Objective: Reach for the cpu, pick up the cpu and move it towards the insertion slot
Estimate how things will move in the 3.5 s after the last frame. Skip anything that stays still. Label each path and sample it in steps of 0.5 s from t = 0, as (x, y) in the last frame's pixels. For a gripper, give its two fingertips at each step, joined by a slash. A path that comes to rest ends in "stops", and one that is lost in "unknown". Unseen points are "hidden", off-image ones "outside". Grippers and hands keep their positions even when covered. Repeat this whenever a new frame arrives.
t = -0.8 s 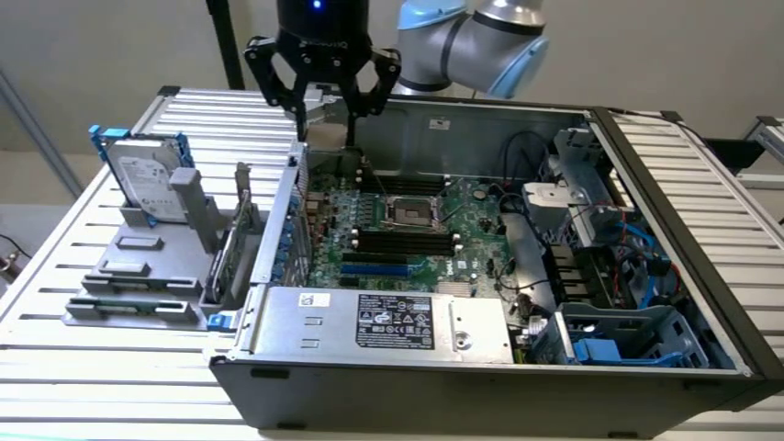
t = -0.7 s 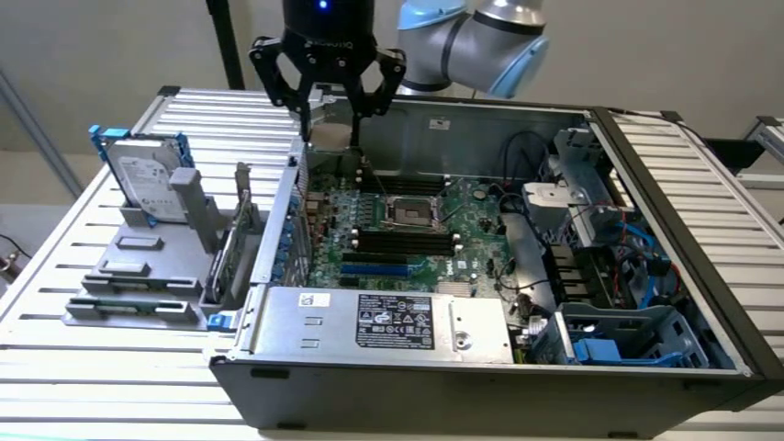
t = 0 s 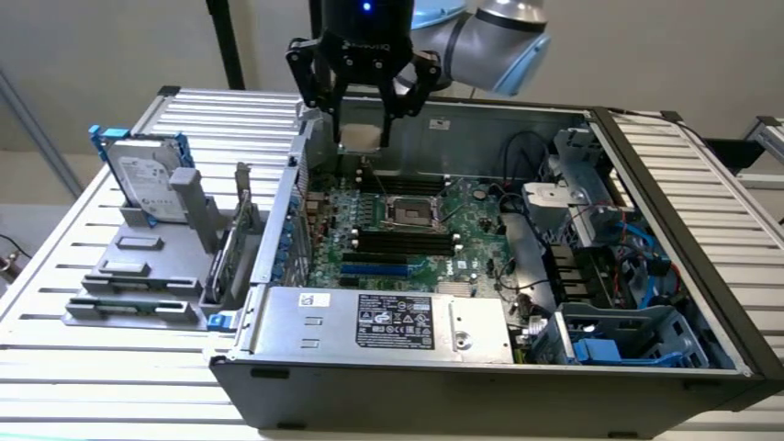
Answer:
silver square CPU: (360, 137) (378, 137) (392, 136) (400, 134) (409, 132) (415, 127) (419, 123) (420, 123)
black two-finger gripper: (337, 142)/(385, 146) (355, 142)/(402, 146) (370, 141)/(416, 145) (378, 138)/(423, 142) (387, 135)/(431, 139) (393, 131)/(437, 134) (397, 127)/(440, 131) (399, 126)/(440, 130)

